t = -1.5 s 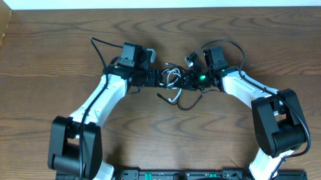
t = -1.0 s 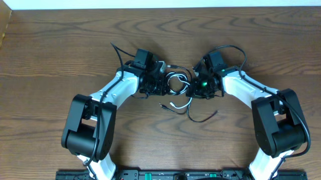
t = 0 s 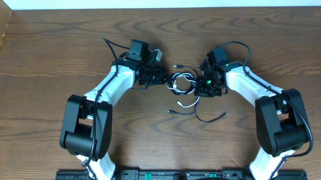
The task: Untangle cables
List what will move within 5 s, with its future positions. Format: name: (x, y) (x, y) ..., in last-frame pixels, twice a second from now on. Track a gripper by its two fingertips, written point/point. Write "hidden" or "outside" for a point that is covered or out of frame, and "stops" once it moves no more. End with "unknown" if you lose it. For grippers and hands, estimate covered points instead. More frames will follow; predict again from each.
black cable: (189, 93) (189, 93) (189, 93) (189, 93) (187, 93) (185, 94) (184, 93) (182, 87) (192, 82) stops
white cable: (184, 87) (184, 87) (184, 87) (184, 87) (182, 89) (181, 90) (179, 90) (174, 80) (181, 75) stops
robot's left gripper: (163, 79)/(171, 79) (168, 87)/(175, 87) (162, 84)/(170, 84) (163, 87)/(169, 86) (160, 82)/(166, 81) (168, 89)/(173, 89) (159, 87)/(160, 87) (155, 61)/(156, 62) (157, 61)/(158, 61) (160, 63)/(161, 63) (166, 73)/(167, 73)
robot's right gripper: (195, 94)/(195, 94) (193, 95)/(193, 95) (193, 95)/(193, 95) (193, 95)/(193, 95) (193, 95)/(193, 95) (192, 95)/(192, 95) (199, 97)/(199, 97) (189, 89)/(189, 89) (208, 82)/(208, 82) (198, 79)/(198, 79) (192, 81)/(192, 81)

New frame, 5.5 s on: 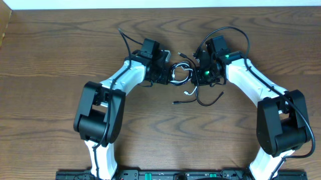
black cable: (189, 82) (191, 82) (194, 85) (188, 90) (187, 91) (185, 93) (187, 98) (189, 102) (192, 104) (197, 107) (198, 108)
white cable: (183, 76) (186, 75) (186, 79) (181, 86) (181, 87) (180, 90) (181, 93) (183, 97) (186, 99) (190, 102) (191, 102)
robot's left gripper: (166, 77)/(173, 79) (172, 78)/(178, 79) (165, 80)/(171, 81) (160, 83)/(169, 84) (165, 80)/(170, 81) (165, 83)/(166, 83) (170, 85)/(171, 85) (174, 86)/(175, 86) (177, 85)/(178, 85) (184, 90)/(185, 90) (186, 90)/(186, 90)
robot's right gripper: (192, 81)/(192, 81) (192, 83)/(192, 83) (198, 85)/(199, 85) (195, 86)/(196, 86) (193, 88)/(195, 88) (192, 89)/(196, 89) (197, 73)/(203, 73) (191, 85)/(197, 84) (193, 88)/(198, 87) (193, 88)/(198, 87) (196, 91)/(199, 90)

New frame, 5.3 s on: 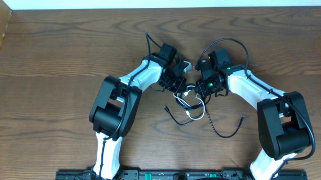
black cable: (198, 108) (197, 108) (198, 104) (200, 102) (194, 100) (194, 100) (196, 102) (198, 104) (198, 105) (196, 103) (192, 102)
white cable: (191, 102) (190, 102) (191, 98) (194, 98) (188, 96) (188, 96) (189, 99) (191, 101) (191, 102) (190, 100) (186, 98)
robot's left gripper: (186, 90)/(186, 90) (185, 91)/(186, 91) (182, 91)/(182, 91) (181, 91)/(181, 91) (176, 88)/(177, 88) (177, 88)/(178, 89) (182, 92)/(183, 92) (182, 92)/(183, 92) (182, 92)/(183, 92) (181, 91)/(181, 91) (176, 89)/(176, 89)
robot's right gripper: (195, 90)/(199, 89) (196, 92)/(200, 90) (197, 87)/(197, 87) (208, 85)/(208, 85) (211, 85)/(219, 85) (200, 82)/(205, 80) (197, 85)/(202, 83) (197, 88)/(200, 87) (198, 88)/(200, 87) (199, 86)/(199, 86) (200, 84)/(204, 83)

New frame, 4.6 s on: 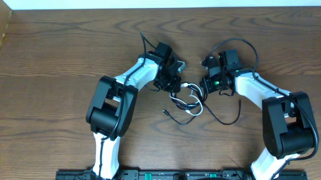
robot's right gripper: (200, 85)/(200, 85) (197, 85)/(202, 84) (195, 90)/(197, 88) (197, 92)/(200, 89) (198, 92)/(200, 91) (199, 89)/(199, 89) (198, 90)/(200, 89) (196, 92)/(196, 92) (194, 84)/(194, 84) (200, 84)/(202, 83) (190, 85)/(193, 82)

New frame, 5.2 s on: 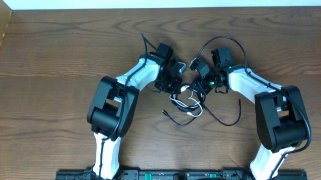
black cable: (194, 103) (194, 105) (193, 103) (192, 102) (183, 97) (174, 92) (169, 88) (168, 88) (167, 87) (169, 79) (176, 62)
white cable: (189, 101) (188, 103) (189, 100) (190, 96) (181, 92) (173, 87) (167, 84) (165, 84) (163, 84) (166, 76) (173, 60)
robot's left gripper: (180, 92)/(181, 92) (180, 92)/(181, 93) (180, 92)/(181, 93) (176, 89)/(177, 90) (169, 84)/(170, 84) (160, 80)/(162, 79) (150, 78)/(162, 77) (139, 77)/(152, 77) (149, 80)/(150, 80) (151, 55)/(152, 56) (159, 47)/(160, 47)
robot's right gripper: (190, 87)/(194, 84) (194, 90)/(195, 88) (195, 90)/(195, 90) (203, 81)/(203, 81) (201, 88)/(201, 88) (194, 91)/(195, 91) (193, 91)/(195, 91) (193, 91)/(196, 91) (192, 89)/(194, 89) (190, 72)/(193, 72) (191, 57)/(192, 55)

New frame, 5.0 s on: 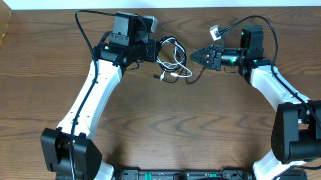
white cable: (173, 60) (176, 62) (176, 63) (176, 64) (177, 63) stops
robot's left gripper: (159, 47)/(160, 47) (164, 48)/(164, 48) (165, 50)/(166, 50) (168, 51)/(169, 51) (162, 55)/(171, 57) (157, 63)/(168, 63) (165, 65)/(171, 65) (164, 67)/(173, 67) (166, 67)/(171, 67) (166, 68)/(174, 67) (166, 73)/(173, 70)
robot's right gripper: (191, 57)/(192, 55) (191, 58)/(193, 57) (184, 60)/(187, 58) (183, 59)/(183, 59) stops

